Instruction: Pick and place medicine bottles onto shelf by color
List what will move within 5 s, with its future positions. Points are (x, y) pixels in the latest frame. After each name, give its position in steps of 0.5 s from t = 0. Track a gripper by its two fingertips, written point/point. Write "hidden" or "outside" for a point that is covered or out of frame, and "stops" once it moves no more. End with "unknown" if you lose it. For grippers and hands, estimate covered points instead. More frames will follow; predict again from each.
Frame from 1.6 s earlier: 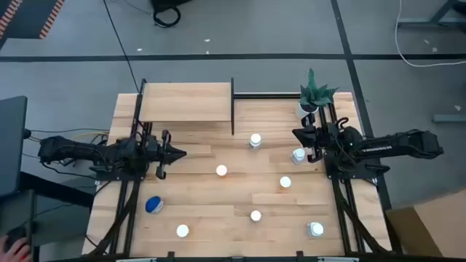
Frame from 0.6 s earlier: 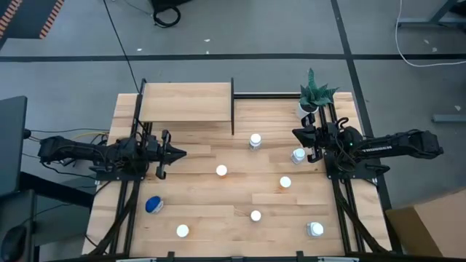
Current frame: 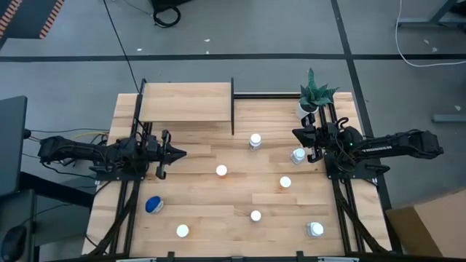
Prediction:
robot's left gripper: (187, 153)/(187, 154) (185, 143)/(185, 144) (178, 115)/(178, 117) (169, 96)/(169, 98) (166, 96)/(166, 97) (166, 97)/(166, 98) (171, 98)/(171, 99) (182, 107)/(182, 109) (183, 122)/(185, 128) (160, 151)/(165, 161) (176, 159)/(184, 167)
robot's right gripper: (293, 130)/(292, 129) (293, 130)/(292, 129) (295, 125)/(295, 125) (277, 112)/(277, 111) (272, 86)/(272, 85) (259, 72)/(258, 71) (268, 65)/(268, 65) (246, 110)/(246, 110) (253, 122)/(254, 121) stops

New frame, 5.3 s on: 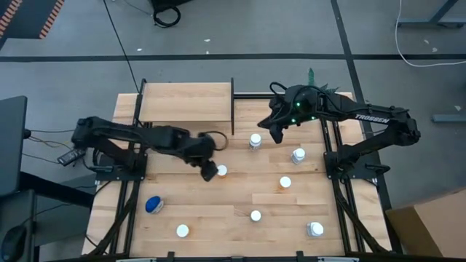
robot's left gripper: (210, 160)/(217, 169) (217, 160)/(222, 170) (217, 157)/(222, 168) (216, 158)/(222, 172) (219, 162)/(223, 177) (219, 163)/(224, 178) (220, 164)/(224, 178) (220, 166)/(223, 175) (210, 166)/(213, 176) (200, 156)/(204, 166) (176, 138)/(180, 147)
robot's right gripper: (258, 126)/(258, 126) (273, 150)/(273, 148) (273, 156)/(275, 149) (270, 155)/(277, 144) (269, 154)/(276, 144) (268, 154)/(275, 144) (268, 154)/(275, 144) (268, 154)/(275, 144) (268, 153)/(275, 143) (267, 149)/(275, 139) (267, 147)/(275, 137)

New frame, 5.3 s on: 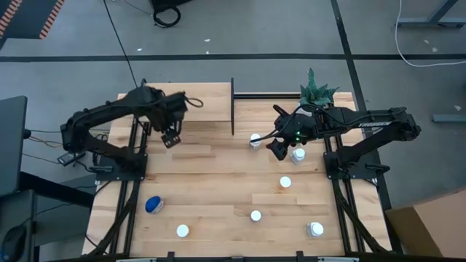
robot's left gripper: (167, 128)/(172, 137) (158, 94)/(165, 103) (147, 85)/(155, 92) (147, 83)/(155, 89) (145, 83)/(156, 86) (145, 83)/(156, 85) (146, 84)/(157, 86) (146, 82)/(157, 85) (146, 83)/(158, 85) (146, 82)/(159, 85) (144, 74)/(156, 77)

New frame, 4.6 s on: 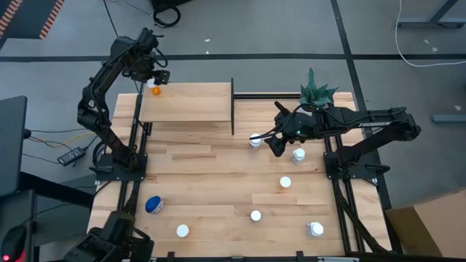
white medicine bottle: (255, 142) (255, 142) (255, 142) (255, 142) (255, 142) hidden hidden hidden hidden (248, 90) (241, 88)
robot's left gripper: (146, 82)/(158, 85) (144, 71)/(157, 75) (174, 74)/(183, 81) (189, 97)/(196, 108) (180, 100)/(185, 111) (179, 104)/(185, 114) stops
robot's right gripper: (264, 140)/(273, 130) (265, 140)/(273, 130) (261, 145)/(269, 134) (255, 151)/(262, 139) (252, 143)/(260, 132) (251, 144)/(260, 132) (251, 143)/(260, 131) (254, 144)/(260, 136) (249, 138)/(254, 131) (247, 104)/(255, 97) (241, 87)/(249, 82)

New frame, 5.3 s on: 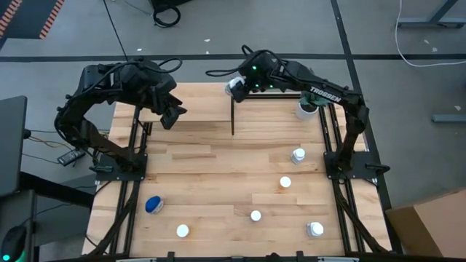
white medicine bottle: (234, 87) (221, 95) (221, 103) stops
robot's left gripper: (182, 104)/(187, 111) (182, 104)/(186, 112) (181, 105)/(185, 112) (180, 101)/(185, 108) (189, 91)/(194, 99) (183, 91)/(189, 97) (199, 106)/(204, 110) (209, 104)/(210, 111) (211, 107)/(213, 117) (217, 104)/(219, 115) (217, 104)/(220, 115)
robot's right gripper: (233, 88)/(240, 82) (222, 98)/(228, 92) (222, 105)/(228, 98) (223, 108)/(228, 99) (223, 107)/(228, 99) (224, 108)/(228, 100) (224, 108)/(228, 100) (224, 108)/(228, 99) (223, 107)/(228, 99) (223, 108)/(227, 100) (219, 106)/(225, 96)

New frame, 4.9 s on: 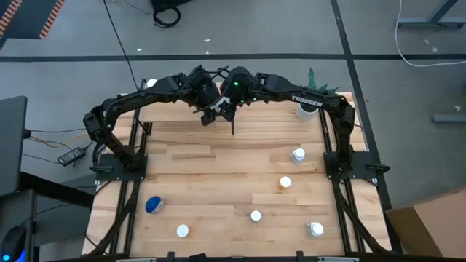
white medicine bottle: (221, 106) (221, 106) (223, 109) (223, 109) (223, 109) (223, 108) (223, 97) (224, 92) (225, 90) stops
robot's left gripper: (217, 104)/(220, 115) (215, 105)/(218, 115) (206, 109)/(209, 119) (220, 114)/(221, 124) (223, 117)/(224, 125) (223, 112)/(225, 120) (224, 103)/(226, 111) (221, 97)/(224, 104) (224, 99)/(227, 105) (225, 96)/(227, 103) (219, 94)/(222, 100)
robot's right gripper: (219, 106)/(225, 96) (219, 106)/(225, 96) (217, 92)/(224, 82) (222, 96)/(230, 87) (223, 99)/(231, 91) (224, 99)/(232, 90) (225, 100)/(233, 91) stops

